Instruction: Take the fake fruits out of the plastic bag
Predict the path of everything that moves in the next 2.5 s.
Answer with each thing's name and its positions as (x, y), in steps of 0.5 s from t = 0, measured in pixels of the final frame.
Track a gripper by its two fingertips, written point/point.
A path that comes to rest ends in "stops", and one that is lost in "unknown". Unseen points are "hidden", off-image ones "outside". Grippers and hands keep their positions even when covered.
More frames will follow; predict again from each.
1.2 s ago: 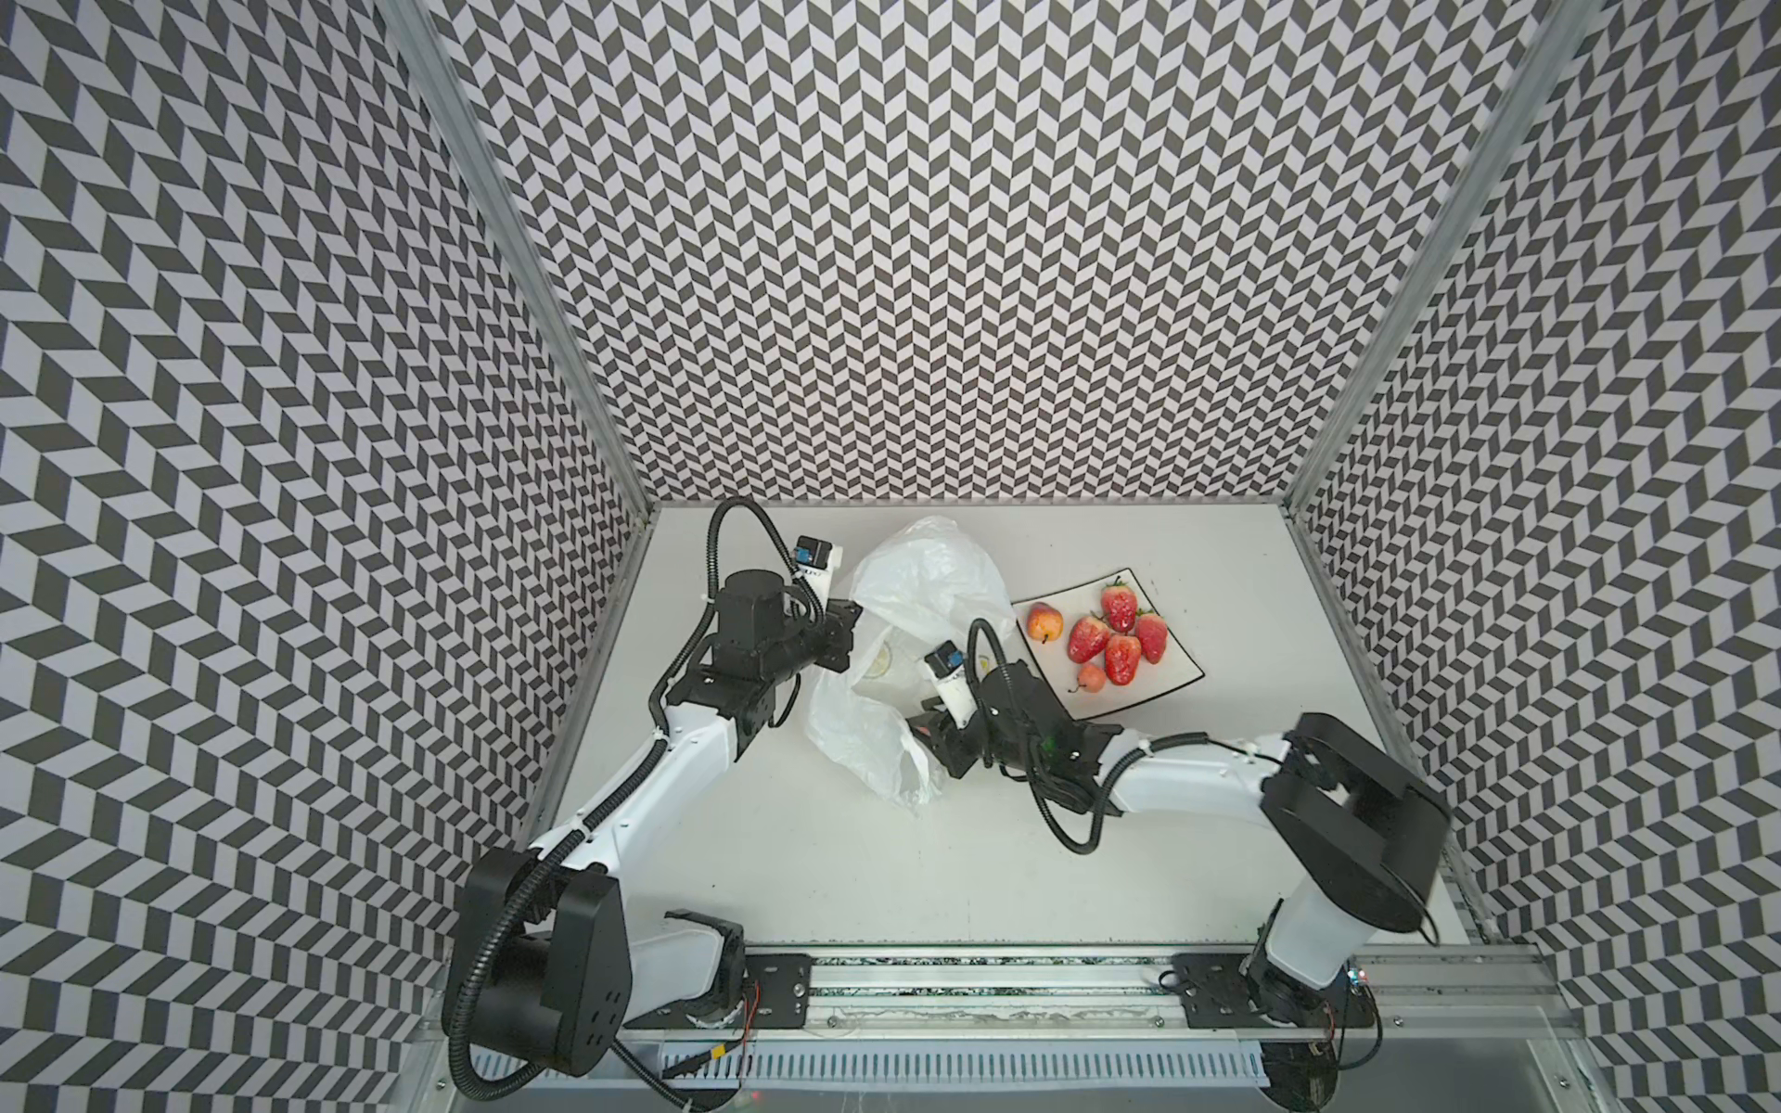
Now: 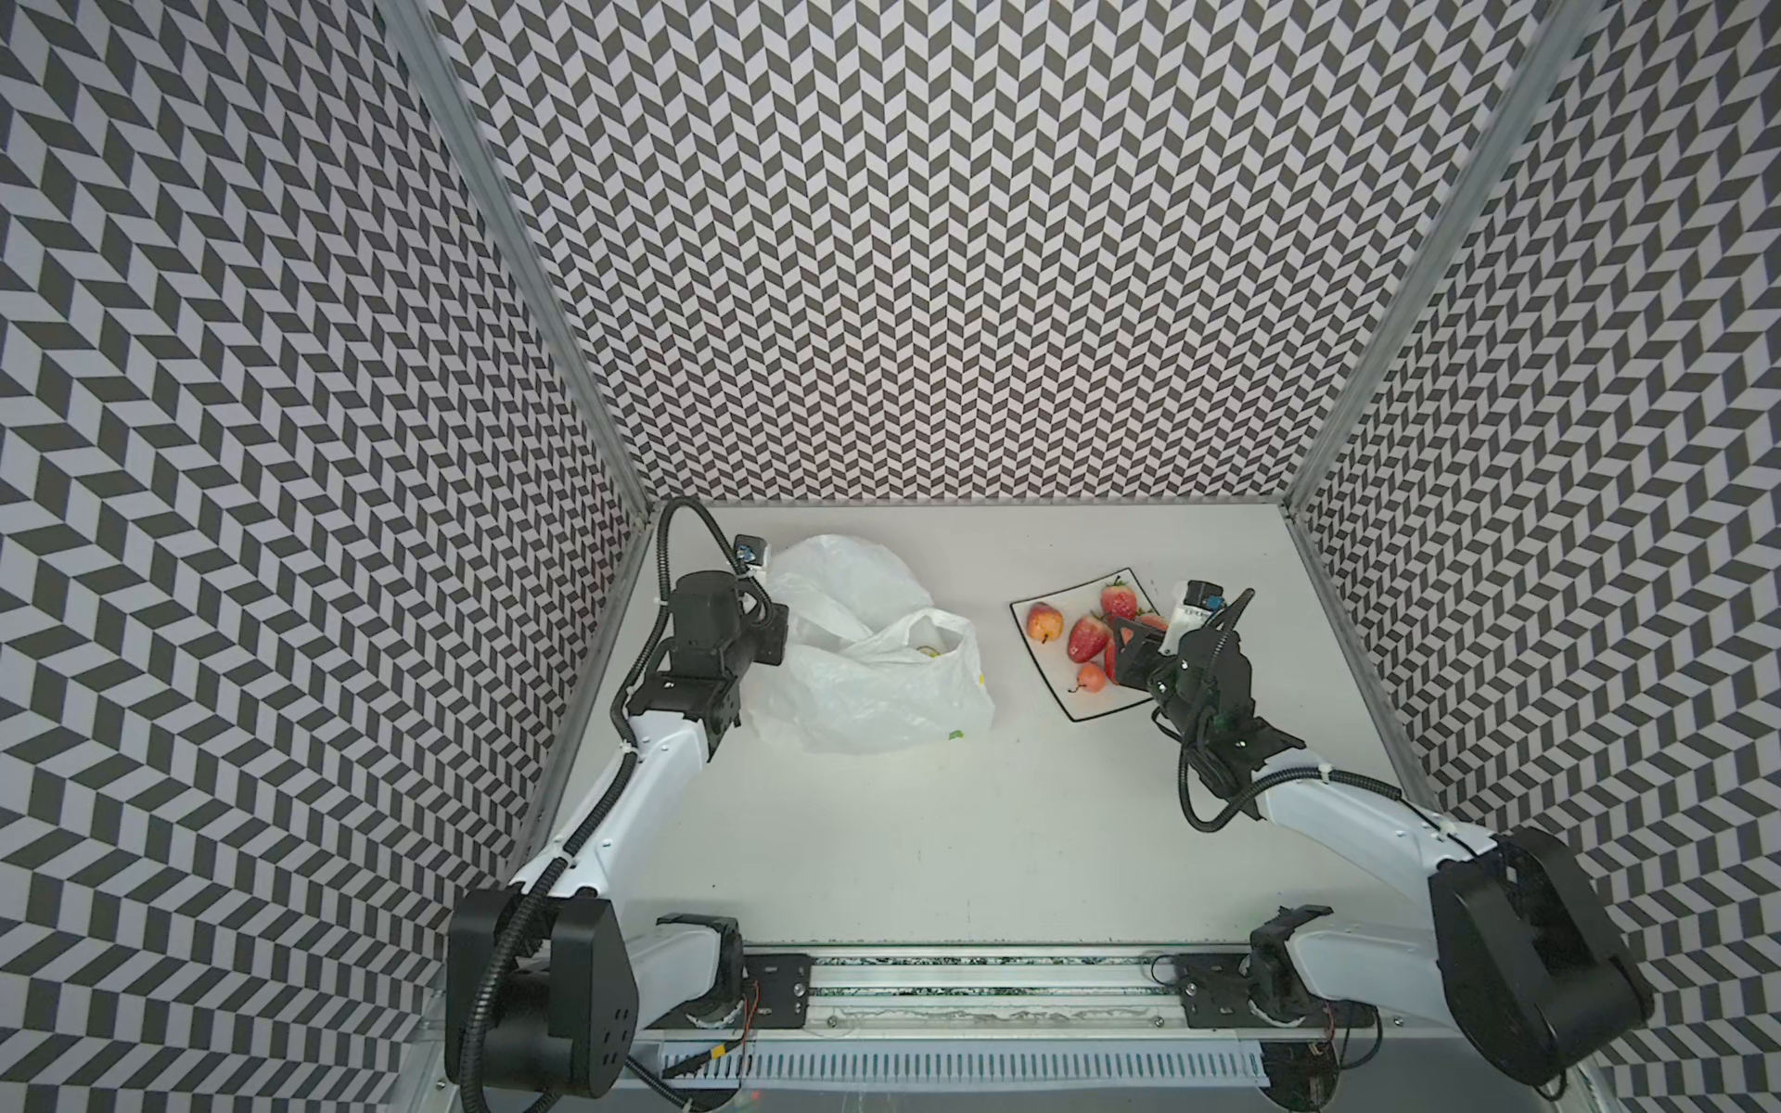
robot's left gripper: (761, 598)/(762, 598) (818, 605)/(819, 606) (815, 576)/(879, 597) (716, 515)/(792, 515) (646, 677)/(715, 649) (703, 659)/(770, 650)
robot's right gripper: (1120, 622)/(1138, 627) (1077, 621)/(1094, 623) (1056, 610)/(1088, 616) (1152, 587)/(1192, 597) (1218, 640)/(1262, 653) (1187, 635)/(1245, 640)

